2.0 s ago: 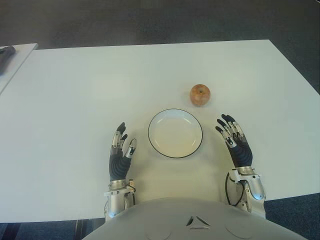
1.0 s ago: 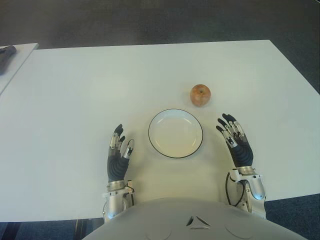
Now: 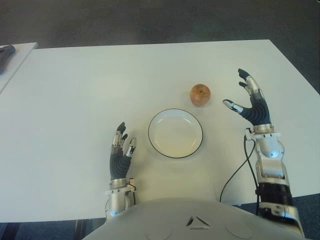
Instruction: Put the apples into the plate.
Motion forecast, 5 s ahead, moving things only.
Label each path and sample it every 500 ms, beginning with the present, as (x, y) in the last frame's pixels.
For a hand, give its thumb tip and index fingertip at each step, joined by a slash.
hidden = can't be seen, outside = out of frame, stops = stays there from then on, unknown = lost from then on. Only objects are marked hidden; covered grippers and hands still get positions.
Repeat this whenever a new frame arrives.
right robot hand: (223, 101)/(238, 70) (210, 89)/(226, 51) (199, 83)/(209, 49) (196, 81)/(204, 51) (191, 84)/(199, 57) (188, 89)/(196, 64) (186, 95)/(194, 71) (183, 101)/(192, 79) (185, 101)/(193, 79) (186, 101)/(195, 80) (188, 103)/(196, 86)

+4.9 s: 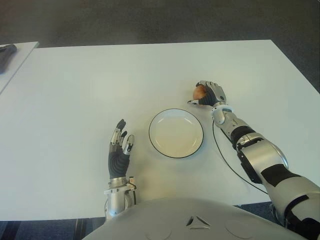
red-yellow apple: (203, 95) (204, 95) (204, 95) (202, 79) (197, 83) (192, 94) (186, 104) (187, 116) (186, 119) (185, 123) (182, 128)
right robot hand: (187, 103)/(196, 86) (188, 103)/(197, 86) (187, 100)/(198, 85) (185, 85)/(196, 68) (182, 93)/(190, 72) (179, 107)/(182, 83) (175, 121)/(175, 94) (178, 133)/(174, 106) (178, 136)/(174, 110) (178, 140)/(173, 115) (176, 145)/(170, 120)

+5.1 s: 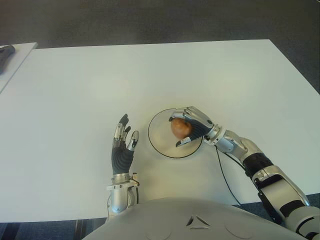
red-yellow apple: (182, 128) (180, 130) (178, 126) (175, 122) (174, 119) stops
left robot hand: (137, 131)/(128, 118) (139, 131)/(130, 118) (140, 131)/(130, 118) (140, 132)/(130, 119) (140, 132)/(130, 119) (140, 132)/(130, 120) (140, 132)/(130, 120) (135, 133)/(124, 123) (129, 134)/(116, 125) (125, 135)/(111, 127) (122, 140)/(109, 131)
right robot hand: (176, 145)/(169, 121) (175, 149)/(167, 124) (175, 145)/(164, 117) (175, 142)/(161, 111) (175, 139)/(159, 106) (176, 136)/(161, 102) (179, 122)/(173, 83) (192, 118)/(192, 83) (207, 117)/(213, 88) (217, 121)/(225, 96) (218, 133)/(225, 106)

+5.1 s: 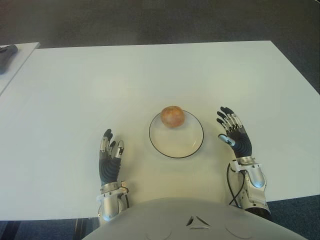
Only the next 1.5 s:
right robot hand: (218, 136)/(226, 107) (218, 145)/(225, 115) (217, 145)/(224, 118) (217, 145)/(224, 119)

